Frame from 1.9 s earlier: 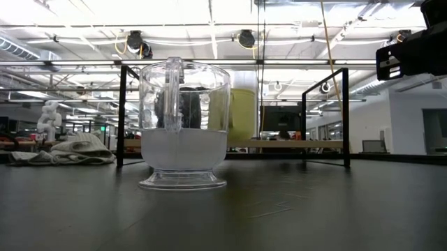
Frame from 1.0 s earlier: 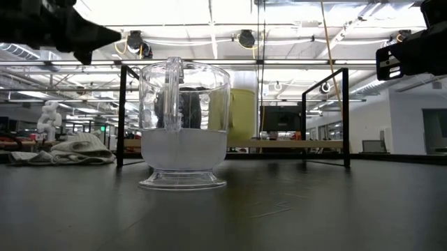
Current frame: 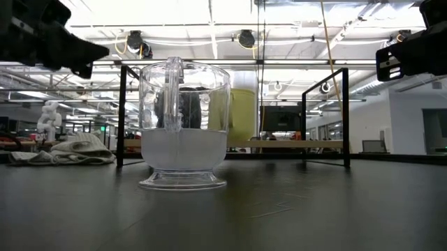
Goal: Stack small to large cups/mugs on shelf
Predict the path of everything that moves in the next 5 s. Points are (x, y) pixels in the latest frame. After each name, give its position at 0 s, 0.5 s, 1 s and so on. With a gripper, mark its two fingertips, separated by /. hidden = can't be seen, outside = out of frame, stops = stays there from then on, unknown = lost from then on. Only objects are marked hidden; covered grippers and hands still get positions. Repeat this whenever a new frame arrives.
left gripper: (109, 52)/(89, 77) (108, 65)/(86, 89) (108, 70)/(85, 92) (108, 70)/(86, 92) (108, 70)/(86, 92) (108, 70)/(86, 92) (107, 74)/(85, 94) (105, 80)/(85, 97) (105, 81)/(84, 98) stops
right gripper: (376, 53)/(379, 77) (377, 48)/(378, 73) (373, 35)/(372, 62) (357, 19)/(358, 45) (317, 1)/(322, 23) (275, 7)/(282, 36) (218, 19)/(242, 46) (181, 42)/(208, 63) (183, 62)/(188, 77) (182, 82)/(193, 88) (183, 91)/(195, 94)

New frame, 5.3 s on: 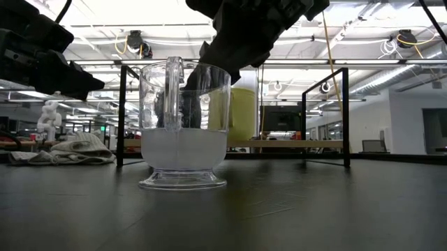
clear footed plastic mug: (184, 124) (189, 124) (189, 124) (196, 124) (209, 117) (228, 66) (269, 39) (294, 59) (299, 86) (295, 91) (289, 100)
right gripper: (183, 91)/(195, 94) (184, 96)/(195, 97) (186, 98)/(195, 98) (186, 97)/(193, 98) (189, 91)/(194, 93) (207, 49)/(212, 52) (247, 31)/(252, 34) (278, 50)/(282, 53) (288, 72)/(292, 74) (284, 76)/(287, 78) (278, 84)/(281, 86)

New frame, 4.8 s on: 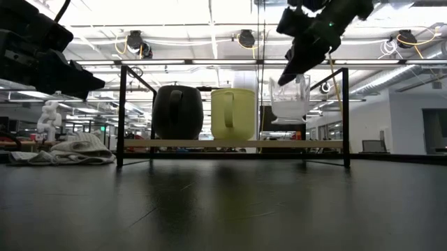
clear footed plastic mug: (289, 99) (288, 100) (287, 106) (287, 112) (284, 114) (280, 115) (278, 117) (285, 116) stops
right gripper: (279, 83)/(281, 85) (278, 86)/(281, 89) (277, 92)/(280, 94) (277, 97)/(280, 99) (274, 101)/(277, 102) (271, 105)/(274, 106) (271, 106)/(274, 108) (277, 108)/(280, 109) (276, 108)/(282, 109) (275, 106)/(284, 106) (275, 91)/(285, 90)

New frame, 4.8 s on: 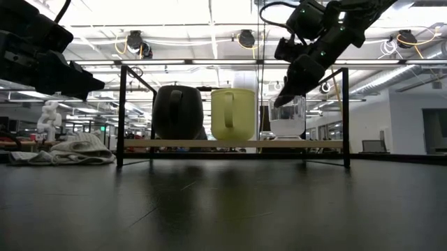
left gripper: (105, 84)/(85, 99) (103, 86)/(85, 99) (100, 85)/(86, 95) (105, 81)/(87, 92) (112, 83)/(88, 95) (114, 83)/(89, 94) (109, 66)/(92, 83) (93, 49)/(86, 72) (86, 45)/(84, 71) stops
right gripper: (275, 105)/(284, 105) (283, 67)/(297, 68) (317, 30)/(343, 38) (341, 27)/(359, 42) (357, 34)/(371, 56) (351, 53)/(364, 75) (353, 56)/(362, 79) (356, 51)/(361, 76) (357, 49)/(361, 75) (356, 36)/(359, 69) (355, 32)/(359, 67)

